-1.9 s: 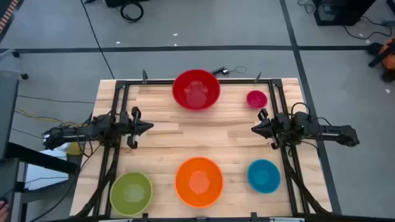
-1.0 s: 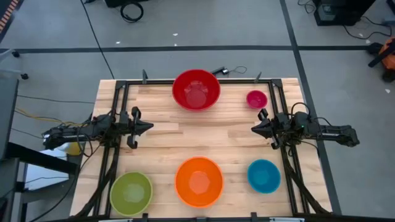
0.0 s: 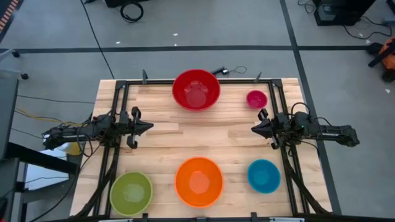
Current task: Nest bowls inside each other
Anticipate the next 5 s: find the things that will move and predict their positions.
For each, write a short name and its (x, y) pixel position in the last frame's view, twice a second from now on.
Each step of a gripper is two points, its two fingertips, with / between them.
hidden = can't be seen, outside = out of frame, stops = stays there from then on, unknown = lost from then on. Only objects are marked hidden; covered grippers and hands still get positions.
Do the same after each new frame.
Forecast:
robot's left gripper: (153, 126)/(153, 126) (152, 112)/(152, 112) (154, 112)/(154, 113) (155, 113)/(155, 113) (154, 111)/(154, 112) (159, 124)/(160, 127) (157, 129)/(158, 133) stops
robot's right gripper: (252, 130)/(252, 129) (252, 130)/(252, 129) (256, 122)/(256, 121) (278, 94)/(278, 93) (263, 97)/(262, 96) (233, 123)/(233, 123) (211, 150)/(211, 150) (210, 161)/(214, 159) (209, 159)/(214, 154) (207, 168)/(210, 161) (205, 170)/(207, 162)

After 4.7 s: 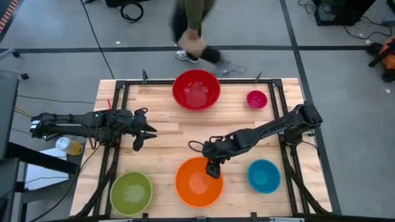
orange bowl: (199, 182) (201, 179) (204, 176) (202, 167) (193, 132) (191, 93) (196, 88) stops
green bowl: (131, 194) (131, 194) (131, 194) (131, 194) (131, 194) (131, 194) (131, 194) (131, 194) (133, 192) (139, 186) (146, 179)
robot's left gripper: (157, 131)/(157, 136) (157, 131)/(157, 136) (164, 123)/(165, 128) (170, 118)/(171, 122) (165, 114)/(167, 118) (160, 118)/(162, 121) (154, 128)/(157, 130) (152, 140)/(153, 143) (139, 161)/(140, 163) (130, 172)/(131, 174) (130, 170)/(131, 173)
robot's right gripper: (206, 170)/(209, 162) (206, 172)/(209, 164) (207, 157)/(210, 149) (210, 151)/(210, 149) (197, 118)/(197, 117) (208, 70)/(209, 70) (207, 79)/(209, 78) (208, 78)/(214, 73) (202, 93)/(205, 88) (193, 114)/(197, 108) (189, 123)/(194, 117)

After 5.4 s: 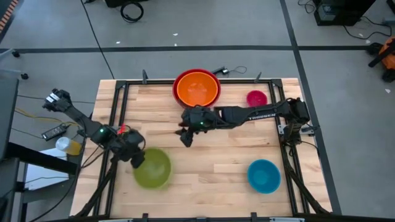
green bowl: (152, 168) (168, 142) (180, 124) (186, 112) (192, 101) (196, 92) stops
blue bowl: (264, 176) (264, 176) (264, 176) (264, 176) (264, 176) (264, 176) (264, 176) (264, 176) (264, 176) (253, 169) (228, 151)
robot's left gripper: (145, 153)/(145, 153) (157, 127)/(157, 127) (165, 111)/(166, 112) (159, 102)/(166, 108) (157, 101)/(165, 106) (159, 104)/(167, 108) (162, 110)/(168, 115) (180, 121)/(184, 127) (191, 135)/(194, 142) (191, 134)/(193, 142) (186, 120)/(189, 127)
robot's right gripper: (175, 132)/(179, 125) (172, 126)/(175, 116) (185, 115)/(187, 110) (196, 86)/(197, 85) (206, 79)/(206, 78) (203, 80)/(209, 77) (219, 99)/(224, 93) (246, 155)/(248, 147) (262, 164)/(265, 157) (261, 161)/(262, 159) (237, 142)/(237, 141)

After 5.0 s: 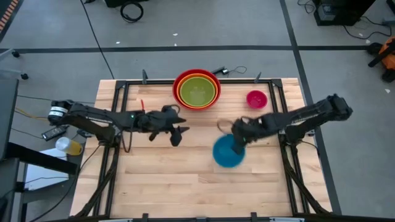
blue bowl: (228, 151) (206, 97) (200, 93) stops
small pink bowl: (257, 99) (257, 99) (257, 99) (257, 99) (257, 99) (257, 99) (257, 99) (254, 97) (243, 88) (231, 79) (212, 74)
robot's left gripper: (186, 120)/(189, 127) (174, 106)/(178, 112) (172, 102)/(177, 107) (169, 98)/(175, 102) (167, 104)/(173, 108) (166, 108)/(171, 112) (162, 114)/(167, 118) (161, 123)/(166, 127) (161, 121)/(166, 126) (162, 119)/(167, 124) (161, 117)/(167, 121)
robot's right gripper: (237, 142)/(237, 141) (215, 92)/(216, 92) (208, 90)/(208, 90) (202, 85)/(205, 84) (203, 80)/(209, 78) (212, 85)/(217, 83) (226, 88)/(229, 86) (233, 90)/(236, 88) (245, 107)/(250, 103) (241, 106)/(241, 106) (205, 83)/(205, 82)

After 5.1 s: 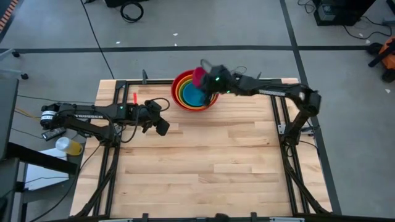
small pink bowl: (202, 77) (199, 92) (196, 97) stops
robot's left gripper: (161, 117)/(167, 122) (162, 120)/(167, 124) (163, 120)/(168, 124) (163, 97)/(164, 102) (166, 120)/(166, 120) (160, 124)/(160, 125) (159, 129)/(159, 129) (159, 125)/(159, 125) (151, 121)/(151, 121) (152, 121)/(152, 121) (155, 124)/(155, 124)
robot's right gripper: (198, 86)/(198, 86) (194, 101)/(195, 99) (201, 94)/(207, 87) (211, 90)/(214, 84) (216, 118)/(216, 118) (224, 123)/(224, 123) (240, 125)/(240, 125) (245, 133)/(245, 133) (249, 129)/(249, 129) (247, 125)/(247, 125) (247, 121)/(247, 121)

